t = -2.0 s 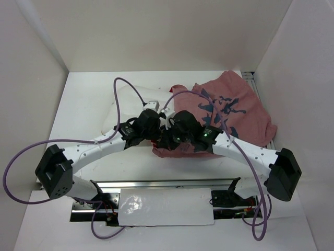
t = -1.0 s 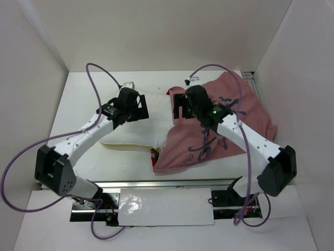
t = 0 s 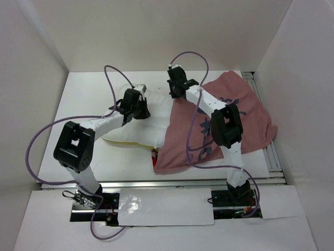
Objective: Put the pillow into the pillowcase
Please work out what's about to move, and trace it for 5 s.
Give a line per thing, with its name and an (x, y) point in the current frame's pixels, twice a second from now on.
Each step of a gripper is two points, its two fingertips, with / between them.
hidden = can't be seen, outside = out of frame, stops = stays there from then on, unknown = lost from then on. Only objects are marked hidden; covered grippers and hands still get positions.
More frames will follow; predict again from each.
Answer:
white pillow with yellow trim: (145, 118) (146, 115) (149, 119) (152, 126) (153, 125) (153, 124) (158, 120) (161, 117) stops
pink and red printed pillowcase: (214, 121) (215, 119) (214, 118) (211, 120) (212, 118) (212, 118) (213, 109) stops
robot's left gripper: (150, 115)/(150, 115) (152, 112)/(152, 112) (151, 112)/(151, 112) (155, 120)/(155, 120) (148, 111)/(162, 113) (133, 126)/(149, 128) (138, 135)/(153, 139) (141, 130)/(156, 138) (152, 133)/(152, 133) (155, 129)/(155, 129) (156, 128)/(156, 128)
robot's right gripper: (176, 94)/(176, 94) (159, 92)/(159, 92) (145, 98)/(145, 98) (145, 101)/(145, 101) (148, 106)/(161, 105) (180, 122)/(197, 120) (190, 125)/(207, 125) (191, 111)/(208, 110) (185, 135)/(200, 131) (191, 139)/(202, 137) (185, 135)/(185, 135)

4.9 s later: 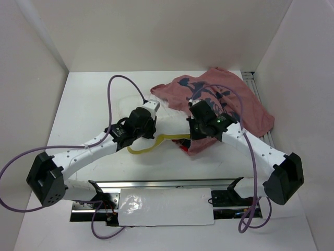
white pillow with yellow trim: (162, 117) (163, 118) (164, 129) (164, 131) (164, 131) (166, 132) (168, 130) (174, 131) stops
pink and red printed pillowcase: (215, 106) (211, 114) (210, 119) (209, 121) (209, 121) (209, 121) (204, 121) (202, 113) (201, 110) stops
robot's left gripper: (156, 129)/(156, 129) (157, 122)/(157, 122) (140, 140)/(156, 139) (123, 127)/(139, 120) (125, 127)/(138, 121) (137, 124)/(137, 124) (148, 118)/(148, 118) (154, 124)/(154, 124) (140, 125)/(153, 126) (138, 143)/(151, 148) (149, 167)/(161, 176)
robot's right gripper: (191, 137)/(191, 137) (149, 138)/(149, 138) (155, 146)/(161, 138) (153, 100)/(165, 96) (153, 102)/(157, 100) (151, 101)/(151, 101) (136, 94)/(136, 94) (138, 102)/(138, 102) (139, 109)/(140, 109) (146, 116)/(161, 110) (181, 143)/(198, 140)

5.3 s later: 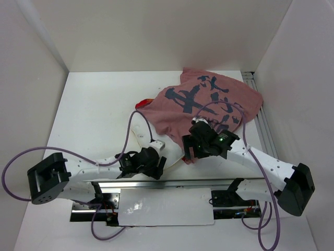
white pillow with yellow trim: (175, 131) (178, 122) (181, 113) (185, 111) (185, 116) (185, 116) (185, 116) (188, 116) (193, 114) (193, 114) hidden
pink and red printed pillowcase: (201, 109) (203, 106) (205, 102) (204, 104) (202, 108) (202, 109) (202, 109) (203, 109) (200, 110) (196, 110) (193, 112)
robot's left gripper: (150, 166)/(163, 173) (165, 157)/(165, 157) (177, 133)/(177, 133) (167, 140)/(180, 144) (136, 150)/(152, 147) (129, 125)/(139, 119) (138, 118)/(145, 114) (156, 116)/(156, 116) (169, 105)/(169, 105) (161, 112)/(165, 112) (144, 133)/(157, 131)
robot's right gripper: (186, 157)/(203, 153) (197, 153)/(197, 153) (172, 143)/(172, 143) (167, 155)/(171, 150) (166, 145)/(178, 136) (142, 104)/(154, 98) (146, 96)/(150, 94) (145, 92)/(145, 92) (141, 78)/(141, 78) (136, 94)/(136, 94) (127, 102)/(127, 102)

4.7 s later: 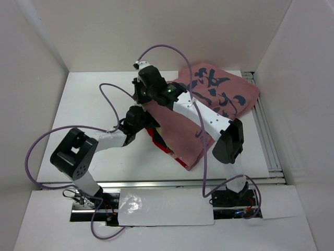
pink and red printed pillowcase: (196, 110) (193, 112) (193, 112) (192, 113) (192, 113) (192, 112) (193, 104) (193, 102) (192, 103) (191, 105) (191, 106)
robot's left gripper: (154, 120)/(166, 118) (135, 141)/(149, 139) (127, 148)/(141, 146) (149, 154)/(155, 155) (168, 164)/(168, 164) (177, 153)/(177, 153) (179, 139)/(179, 139) (188, 125)/(188, 125) (161, 140)/(166, 139) (134, 144)/(140, 141) (132, 119)/(139, 114)
robot's right gripper: (134, 98)/(134, 98) (126, 109)/(126, 109) (120, 121)/(128, 118) (157, 122)/(171, 117) (182, 166)/(196, 160) (193, 163)/(193, 163) (179, 151)/(179, 151) (173, 144)/(173, 144) (176, 148)/(176, 148) (177, 162)/(177, 162) (179, 166)/(191, 159)

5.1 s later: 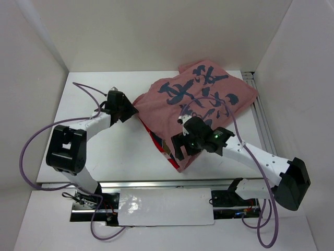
pink and red printed pillowcase: (191, 107) (188, 107) (184, 107) (181, 106) (172, 104) (165, 102) (165, 102) (165, 102) (165, 102) stops
robot's left gripper: (130, 116)/(137, 111) (129, 103)/(129, 103) (97, 85)/(104, 81) (125, 126)/(132, 124) (114, 156)/(129, 149) (101, 150)/(114, 139) (101, 143)/(112, 136) (112, 130)/(112, 130) (107, 132)/(107, 132) (104, 132)/(104, 132) (103, 131)/(103, 131)
robot's right gripper: (176, 155)/(192, 147) (184, 137)/(200, 134) (180, 131)/(195, 129) (177, 122)/(190, 122) (145, 116)/(158, 116) (202, 97)/(216, 104) (221, 113)/(234, 123) (224, 115)/(238, 125) (225, 121)/(238, 130) (226, 116)/(239, 125) (224, 119)/(233, 125)

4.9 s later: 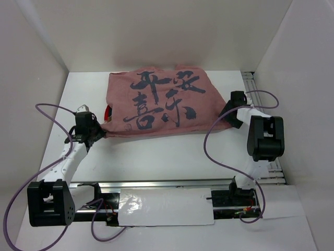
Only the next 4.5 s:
pink and red printed pillowcase: (163, 102) (161, 91) (161, 87) (173, 118) (170, 131) (171, 129) (171, 127) (171, 127) (170, 127) (168, 128)
robot's left gripper: (103, 131)/(103, 131) (100, 121)/(100, 121) (52, 52)/(52, 52) (42, 60)/(42, 60) (95, 95)/(102, 91) (88, 88)/(102, 79) (98, 130)/(109, 123) (104, 138)/(111, 133) (107, 137)/(107, 137) (87, 132)/(99, 121)
robot's right gripper: (223, 119)/(234, 126) (228, 118)/(228, 118) (279, 52)/(279, 52) (317, 45)/(317, 45) (235, 89)/(240, 92) (240, 69)/(255, 78) (225, 86)/(236, 90) (220, 98)/(232, 102) (223, 80)/(236, 85) (226, 86)/(241, 92)

